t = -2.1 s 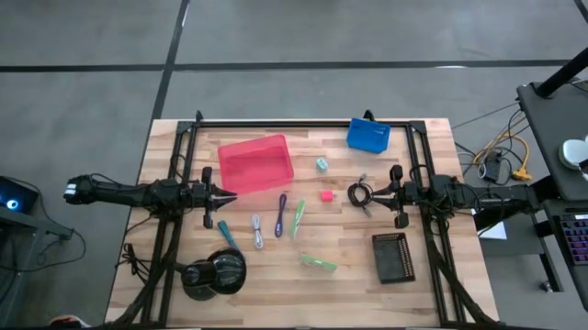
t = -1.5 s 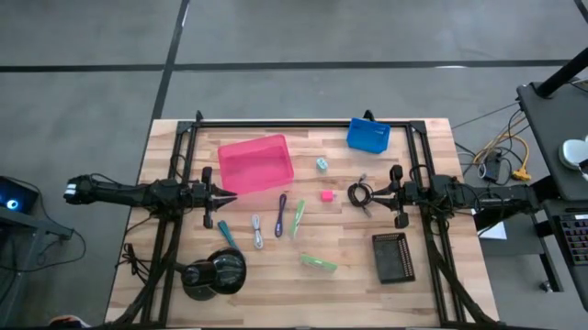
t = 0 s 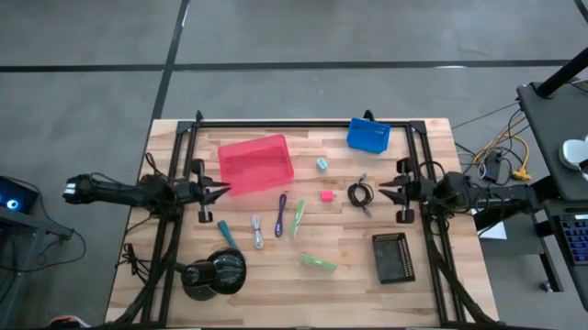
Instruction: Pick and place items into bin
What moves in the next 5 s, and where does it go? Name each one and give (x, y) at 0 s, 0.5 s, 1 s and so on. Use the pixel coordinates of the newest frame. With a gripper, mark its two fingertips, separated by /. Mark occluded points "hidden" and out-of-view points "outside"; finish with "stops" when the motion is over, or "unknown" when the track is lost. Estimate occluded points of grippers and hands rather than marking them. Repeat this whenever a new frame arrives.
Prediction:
robot's right gripper: (378, 188)/(378, 185) (373, 177)/(376, 167) (360, 173)/(362, 160) (355, 189)/(357, 177) (352, 199)/(355, 189) (354, 204)/(356, 194) (358, 203)/(361, 193) (356, 202)/(359, 193) (358, 201)/(359, 197) (358, 199)/(358, 199) (354, 197)/(354, 196)

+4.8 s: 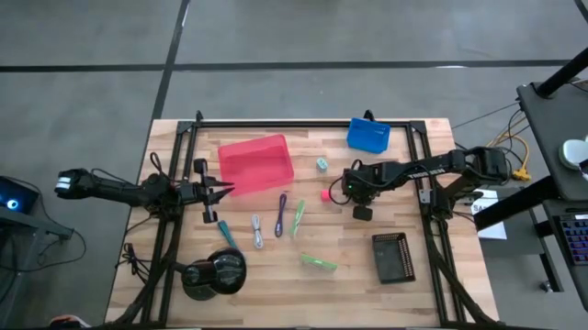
coiled black cable: hidden hidden hidden (322, 172) (313, 168) (307, 163) (306, 162) (304, 162) (296, 162) (293, 159) (292, 159)
robot's left gripper: (236, 187)/(236, 189) (236, 187)/(236, 189) (236, 187)/(236, 189) (236, 187)/(236, 189) (236, 187)/(236, 189) (235, 185)/(235, 187) (237, 182)/(238, 185) (254, 166)/(258, 177) (269, 158)/(274, 167) (275, 162)/(281, 172) (274, 155)/(281, 164)
robot's right gripper: (356, 198)/(356, 197) (352, 195)/(352, 195) (341, 189)/(341, 189) (325, 183)/(325, 182) (313, 179)/(313, 178) (305, 173)/(305, 173) (304, 172)/(304, 172) (303, 172)/(303, 171) (293, 174)/(293, 173) (289, 165)/(289, 164) (288, 166)/(288, 165)

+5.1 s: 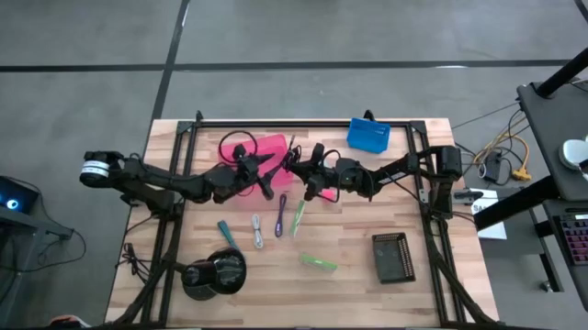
coiled black cable: (292, 159) (291, 158) (291, 158) (291, 158) (291, 157) (291, 156) (288, 154) (282, 149) (275, 146) (269, 144) (270, 145)
robot's left gripper: (274, 154)/(280, 162) (281, 160)/(286, 169) (286, 156)/(291, 165) (289, 156)/(294, 165) (291, 160)/(292, 162) (291, 159)/(291, 160) (287, 154)/(287, 155) (282, 153)/(282, 153) (270, 145)/(270, 146) (270, 144)/(271, 145) (280, 144)/(280, 144)
robot's right gripper: (288, 166)/(288, 166) (287, 165)/(287, 165) (287, 166)/(287, 165) (288, 167)/(288, 166) (288, 167)/(288, 166) (287, 164)/(287, 163) (292, 157)/(294, 150) (297, 154)/(299, 148) stops

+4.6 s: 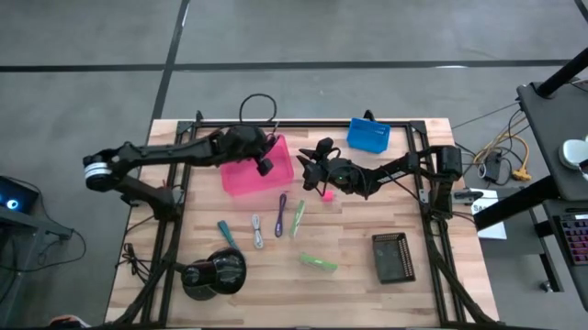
coiled black cable: (267, 143) (271, 146) (274, 149) (274, 150) stops
robot's left gripper: (271, 144)/(271, 145) (280, 145)/(280, 145) (276, 147)/(277, 147) (275, 147)/(276, 149) (274, 145)/(277, 150) (275, 143)/(278, 148) (282, 158)/(284, 165) (285, 172)/(286, 179) (273, 166)/(275, 173) (262, 166)/(264, 173) (262, 167)/(263, 175)
robot's right gripper: (298, 154)/(299, 149) (298, 154)/(299, 150) (300, 152)/(301, 148) (300, 152)/(301, 148) (302, 150)/(304, 146) (303, 149)/(304, 146) (309, 144)/(310, 141) (322, 136)/(323, 133) (309, 157)/(310, 154) (312, 195)/(308, 184) (310, 208)/(303, 196)

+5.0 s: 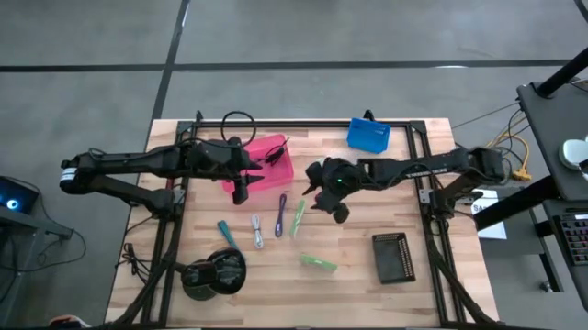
light green packet: (298, 218) (298, 218) (298, 218) (297, 217) (296, 216) (295, 214) (297, 207) (304, 203) (327, 219) (356, 238) (380, 250)
robot's right gripper: (310, 208)/(303, 196) (305, 215)/(295, 206) (303, 216)/(294, 208) (303, 217)/(293, 209) (301, 215)/(295, 210) (299, 209)/(298, 208) (299, 199)/(299, 198) (312, 203)/(311, 202) (337, 219)/(337, 217) (365, 243)/(366, 242) (388, 255)/(389, 254)

